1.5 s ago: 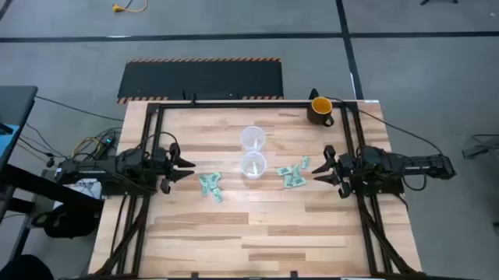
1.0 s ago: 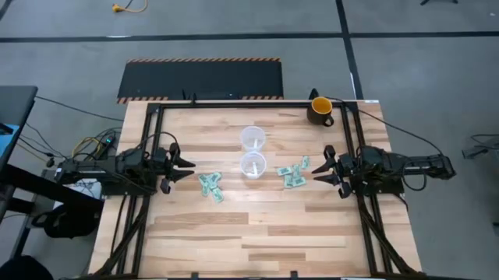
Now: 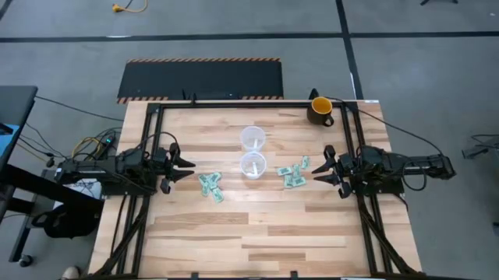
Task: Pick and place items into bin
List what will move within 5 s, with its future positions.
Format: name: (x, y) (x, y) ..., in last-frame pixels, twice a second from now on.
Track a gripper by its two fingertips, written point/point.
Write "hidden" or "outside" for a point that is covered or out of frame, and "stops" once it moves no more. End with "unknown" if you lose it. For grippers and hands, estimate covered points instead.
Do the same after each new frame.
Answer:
robot's right gripper: (314, 178)/(312, 174) (314, 178)/(312, 174) (314, 178)/(312, 174) (314, 178)/(312, 174) (314, 178)/(312, 174) (314, 178)/(312, 174) (313, 178)/(312, 172) (313, 178)/(312, 172) (318, 172)/(316, 167) (320, 163)/(320, 157) (321, 153)/(322, 147)

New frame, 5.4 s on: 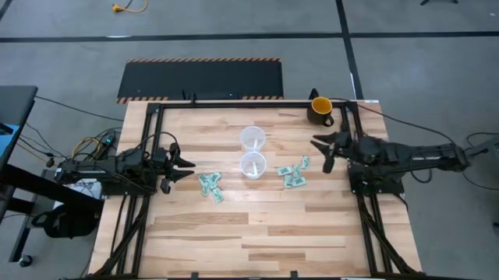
green packet: (305, 162) (305, 162) (305, 162) hidden hidden hidden hidden hidden hidden hidden (276, 135)
robot's right gripper: (310, 141)/(312, 137) (304, 156)/(305, 152) (303, 164)/(304, 158) (303, 165)/(306, 155) (306, 164)/(309, 154) (305, 166)/(307, 157) (306, 165)/(307, 160) (305, 163)/(306, 161) (301, 155)/(301, 155) (288, 146)/(288, 146) (274, 136)/(274, 136)

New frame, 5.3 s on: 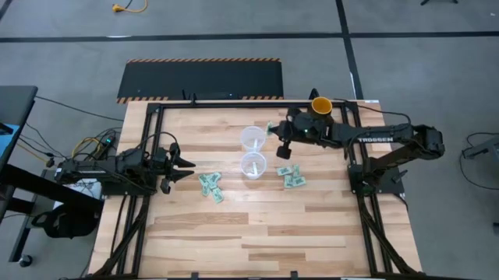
green packet: (270, 128) (258, 125) (252, 131) (253, 137) (253, 142) stops
robot's right gripper: (269, 129)/(269, 129) (257, 123)/(257, 123) (251, 133)/(251, 133) (251, 138)/(251, 138) (251, 138)/(252, 135) (262, 143)/(263, 139) (287, 156)/(287, 152) (301, 177)/(301, 173) (299, 181)/(299, 178) stops

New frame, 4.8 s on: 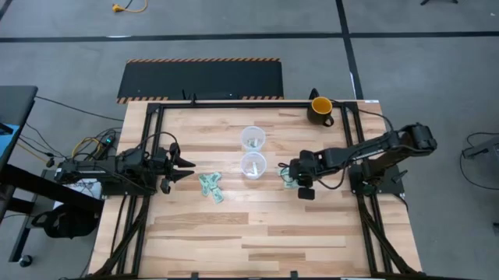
green packet: (299, 181) (299, 181) (299, 181) (299, 181) (298, 181) (291, 173) (277, 155) (263, 138) (256, 130) stops
robot's right gripper: (297, 181)/(297, 178) (297, 182)/(297, 179) (299, 183)/(299, 179) (300, 183)/(300, 180) (300, 181)/(300, 181) (298, 181)/(298, 181) (282, 166)/(282, 166) (262, 138)/(262, 138) (254, 127)/(254, 127) stops

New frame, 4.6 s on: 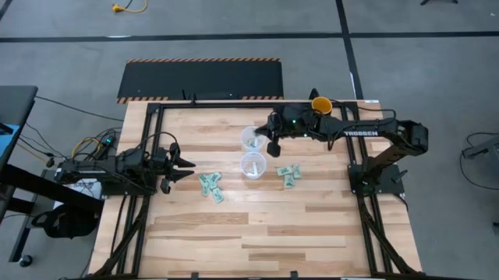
green packet: (257, 132) (253, 131) (249, 129) (251, 134) (254, 140) stops
robot's right gripper: (256, 131)/(256, 131) (253, 125)/(253, 125) (247, 126)/(247, 126) (251, 133)/(251, 133) (251, 137)/(252, 134) (262, 132)/(263, 127) (288, 141)/(289, 136) (296, 152)/(297, 148) (300, 148)/(301, 144) (301, 156)/(302, 152) (297, 169)/(298, 165)

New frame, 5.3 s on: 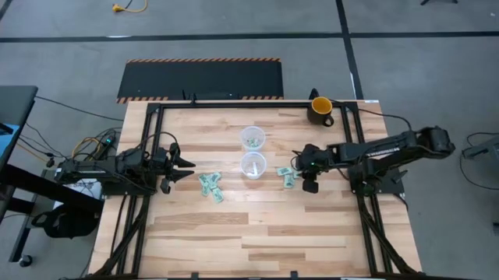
green packet: (296, 171) (296, 171) (296, 171) (296, 171) (294, 161) (280, 139) (271, 134) (264, 133) (256, 132) (254, 138) (253, 142)
robot's right gripper: (297, 175)/(298, 171) (297, 177)/(297, 173) (298, 176)/(298, 172) (297, 174)/(297, 173) (296, 161)/(296, 161) (279, 142)/(279, 142) (269, 129)/(269, 128) (257, 131)/(257, 131) (254, 137)/(254, 136) stops

